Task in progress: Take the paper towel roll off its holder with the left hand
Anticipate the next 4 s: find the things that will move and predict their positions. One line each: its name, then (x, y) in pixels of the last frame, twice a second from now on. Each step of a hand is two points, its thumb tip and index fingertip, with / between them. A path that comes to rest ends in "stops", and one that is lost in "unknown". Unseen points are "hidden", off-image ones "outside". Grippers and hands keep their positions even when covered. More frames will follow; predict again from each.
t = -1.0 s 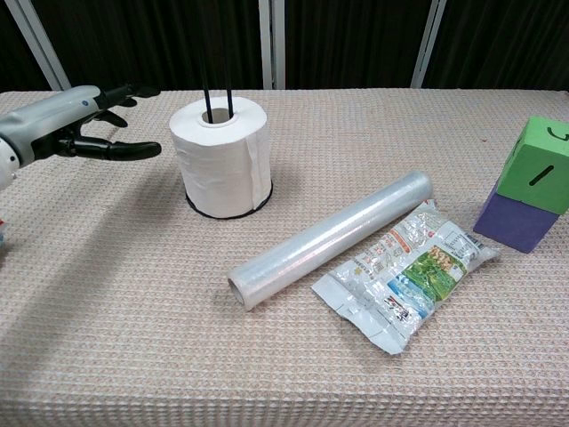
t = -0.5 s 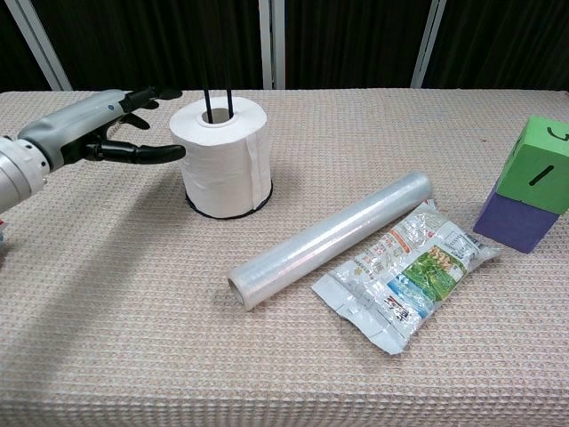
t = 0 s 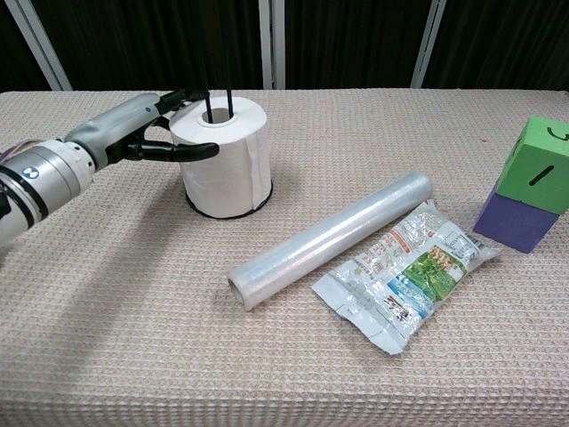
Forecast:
white paper towel roll: (223, 157) (229, 154) (224, 109) (219, 16) hidden (53, 77) (74, 165) stops
black wire paper towel holder: (220, 114) (224, 114) (226, 110) (236, 108) stops
left robot hand: (217, 149)/(208, 93) (237, 163)/(223, 92) (226, 121)/(214, 57) (216, 8)/(203, 0) outside (57, 101)/(36, 3) (73, 184)/(61, 93) (48, 164)/(27, 61) outside

